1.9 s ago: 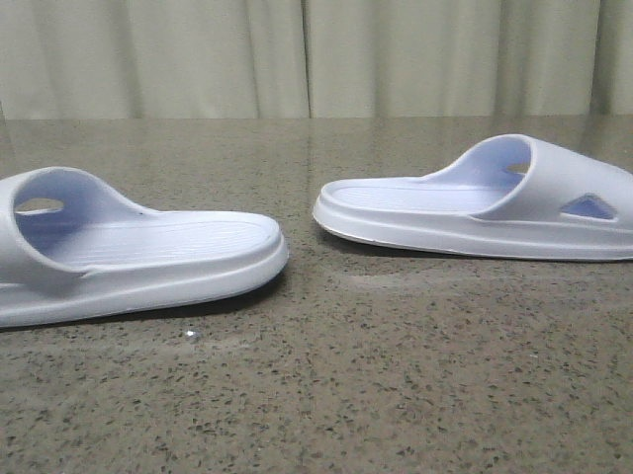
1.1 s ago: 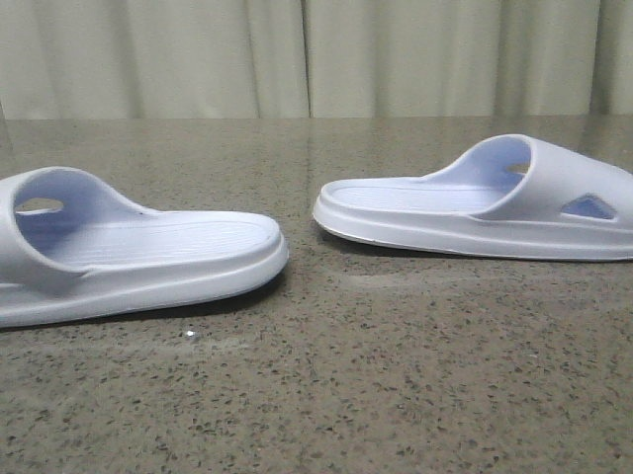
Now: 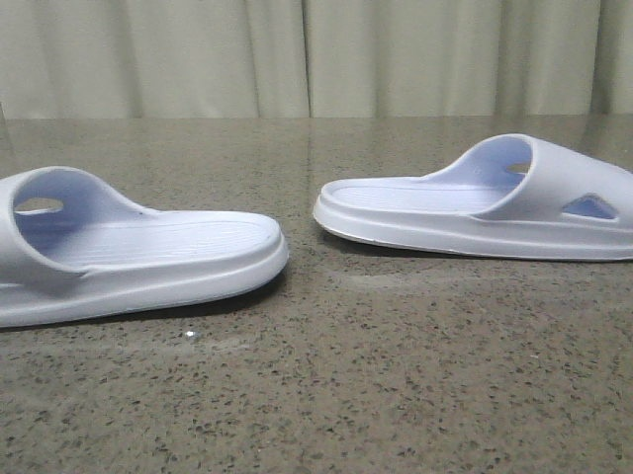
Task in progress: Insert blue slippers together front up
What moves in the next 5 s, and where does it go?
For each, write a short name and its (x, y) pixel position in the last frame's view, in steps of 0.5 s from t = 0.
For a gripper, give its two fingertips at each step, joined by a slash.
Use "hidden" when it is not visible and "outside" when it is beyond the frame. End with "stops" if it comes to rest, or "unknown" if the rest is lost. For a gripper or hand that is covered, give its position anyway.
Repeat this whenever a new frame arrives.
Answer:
pale blue slipper: (119, 253) (119, 253) (119, 253) (119, 253) (119, 253) (119, 253) (119, 253) (119, 253) (117, 249) (114, 241) (115, 209)

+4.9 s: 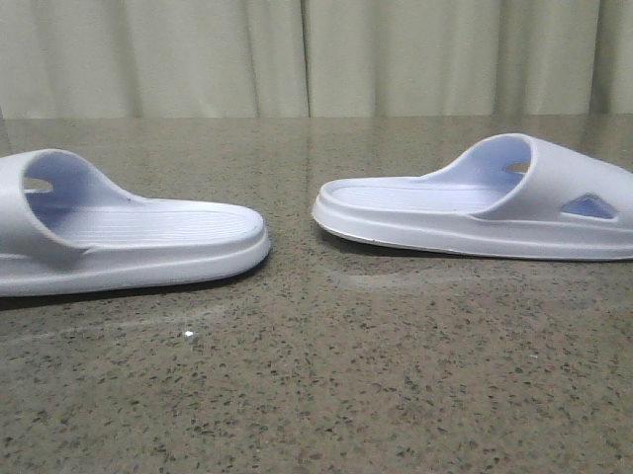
pale blue slipper: (111, 231) (130, 120) (148, 10) stops
right gripper: outside outside outside (623, 135)/(631, 183) outside outside outside (629, 170)/(631, 217) (630, 170)/(631, 217) (628, 169)/(631, 216) (624, 165)/(631, 213)

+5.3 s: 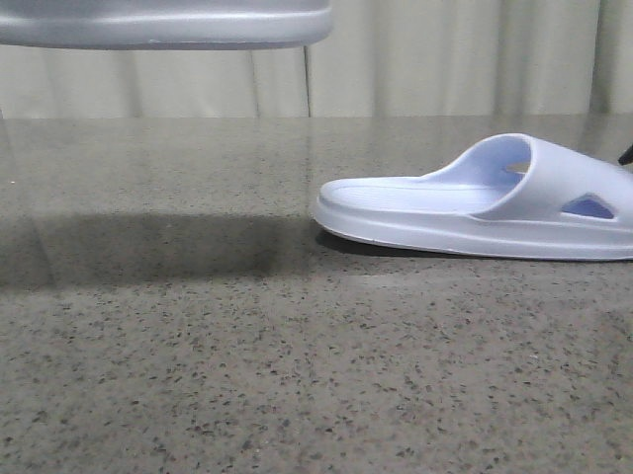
pale blue slipper: (148, 15) (148, 15) (148, 16) (149, 15) (152, 13) hidden hidden hidden hidden hidden (156, 31)
pale blue slipper: (493, 204) (485, 203) (482, 199) (482, 196) hidden hidden hidden hidden hidden hidden hidden

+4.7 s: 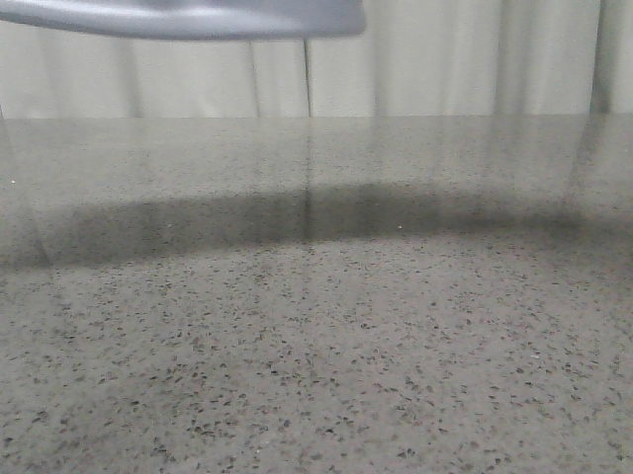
pale blue slipper: (173, 8) (145, 46) (122, 88) (118, 102) (137, 79) (175, 41) (211, 30) (240, 38) (246, 92) (235, 178) (231, 203)
pale blue slipper: hidden (272, 12) (260, 46) (258, 65) (274, 32) (281, 7) (307, 3) (353, 3) (376, 52) (384, 133) (385, 154)
left gripper: outside outside outside outside outside outside outside outside outside (87, 157)/(67, 194) (84, 160)/(59, 205)

